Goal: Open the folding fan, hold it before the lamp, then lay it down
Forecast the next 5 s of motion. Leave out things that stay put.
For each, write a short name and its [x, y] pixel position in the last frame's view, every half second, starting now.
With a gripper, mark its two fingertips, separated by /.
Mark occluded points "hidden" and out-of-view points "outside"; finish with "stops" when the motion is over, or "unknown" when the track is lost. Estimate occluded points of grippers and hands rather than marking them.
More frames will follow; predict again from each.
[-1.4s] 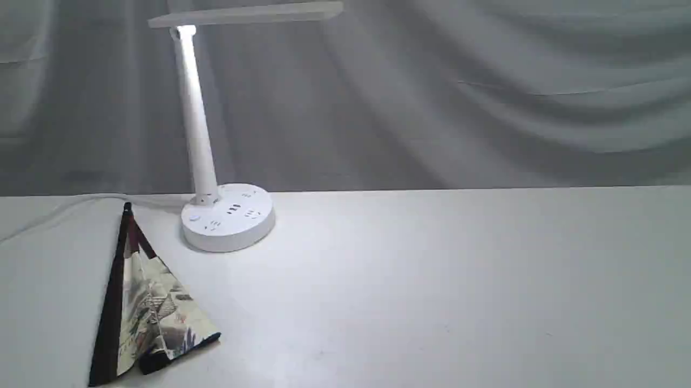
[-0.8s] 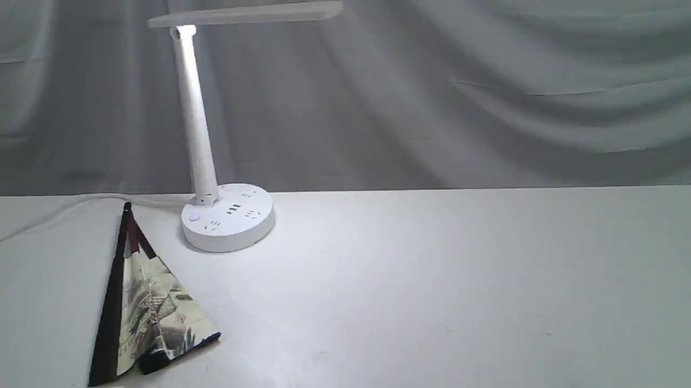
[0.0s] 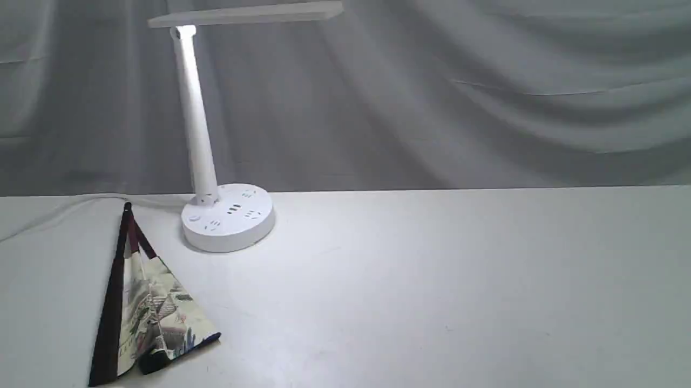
painted folding fan: [148, 307] [148, 307] [148, 307] [148, 307] [148, 307] [148, 307] [148, 307] [156, 309] [169, 312] [197, 321] [235, 333]
robot's left gripper: outside outside outside outside/[43, 313] [68, 303]/[106, 296] [129, 305]/[161, 300] [145, 327]/[176, 320] [141, 333]/[179, 322] [144, 352]/[183, 340] [184, 363]/[211, 354] outside/[237, 380]

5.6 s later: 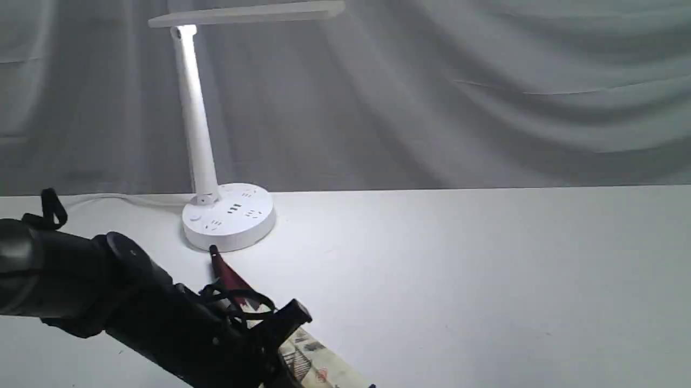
painted folding fan: [281, 348] [293, 340] [304, 340] [308, 342] [308, 342] [308, 342] [329, 334] [343, 324] [345, 315] [345, 308] [345, 306]
robot's left gripper: outside outside/[324, 378] outside/[330, 369] outside outside outside outside [360, 367]/[360, 367] [377, 353]/[377, 353] [379, 355]/[381, 356] [324, 340]/[347, 355]

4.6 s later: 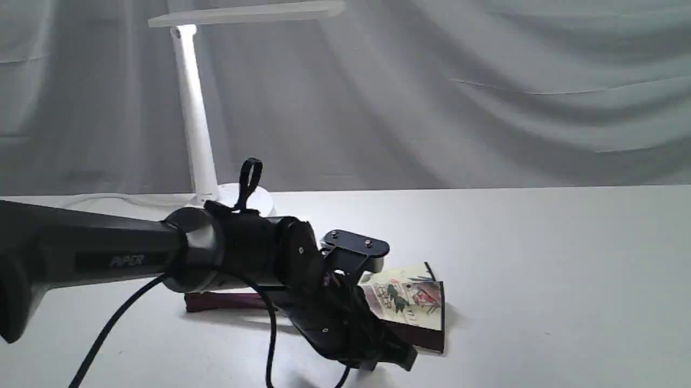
painted folding fan: [345, 306] [345, 306] [345, 306] [347, 305] [349, 303] [351, 301] [353, 305] [356, 311] [358, 316] stops
robot's left gripper: [371, 359]/[378, 361] [308, 328]/[331, 342] [223, 265]/[247, 271] [196, 267]/[232, 286] [199, 266]/[228, 293] [200, 294]/[228, 322] [218, 307]/[253, 324] [276, 329]/[311, 351] [305, 314]/[341, 341] [319, 274]/[351, 289] [346, 277]/[375, 296]

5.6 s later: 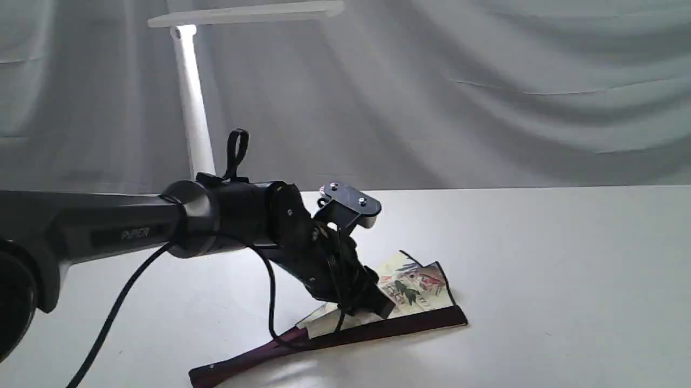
painted folding fan: [358, 316] [358, 307] [368, 290] [368, 290] [368, 290] [368, 290] [369, 290] [370, 290] [385, 293] [391, 295] [392, 295]
robot's left gripper: [350, 287]/[378, 305] [361, 287]/[380, 296] [369, 271]/[393, 272] [371, 262]/[396, 262] [334, 269]/[360, 273] [276, 288]/[302, 292] [229, 331]/[255, 336] [212, 360]/[240, 364] [270, 379]/[298, 385] [298, 386]/outside [263, 339]/[292, 348]
robot's right gripper: outside outside outside outside outside outside outside [690, 329]/[690, 329] [689, 331]/[689, 331] [671, 335]/[671, 335] [543, 327]/[566, 342]

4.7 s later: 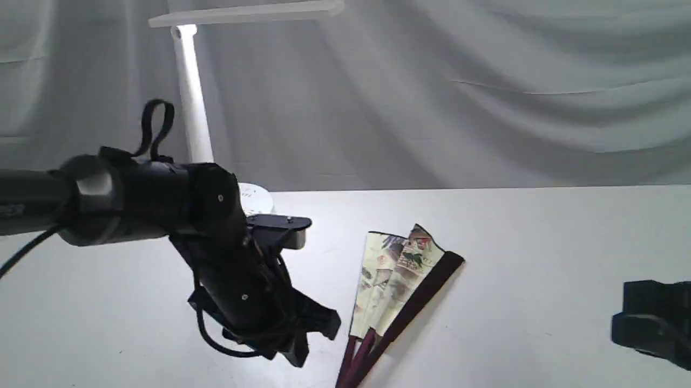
robot's left gripper: [280, 352]/[309, 359] [261, 328]/[291, 336] [253, 334]/[283, 344] [252, 333]/[282, 343] [251, 332]/[281, 342] [252, 331]/[281, 341] [252, 331]/[281, 341] [252, 330]/[282, 340] stops
robot's right gripper: [616, 332]/[634, 338] [523, 331]/[543, 348] [478, 306]/[496, 324] [409, 294]/[429, 315] [392, 329]/[409, 353] [394, 326]/[412, 348] [395, 305]/[413, 328] [384, 312]/[406, 341] [376, 307]/[398, 336] [372, 311]/[385, 330] [374, 310]/[377, 314]

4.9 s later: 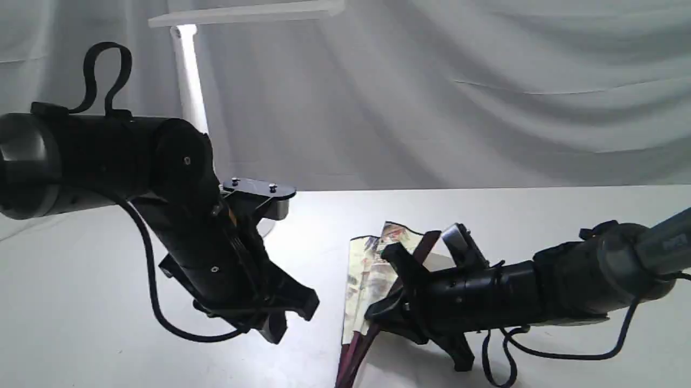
painted folding fan: [379, 292] [398, 266] [403, 257] [407, 248] [410, 240] stops
robot's left gripper: [255, 326]/[284, 335] [255, 326]/[284, 335] [259, 316]/[288, 327] [285, 280]/[314, 288] [301, 217]/[328, 224] [269, 238]/[298, 243] [279, 232]/[307, 231] [308, 273]/[325, 253] [351, 271]/[358, 237] [375, 254]/[378, 220] [383, 241]/[385, 214]
robot's right gripper: [369, 316]/[372, 320] [395, 280]/[396, 284] [413, 289]/[415, 292] [415, 257]/[416, 260] stops

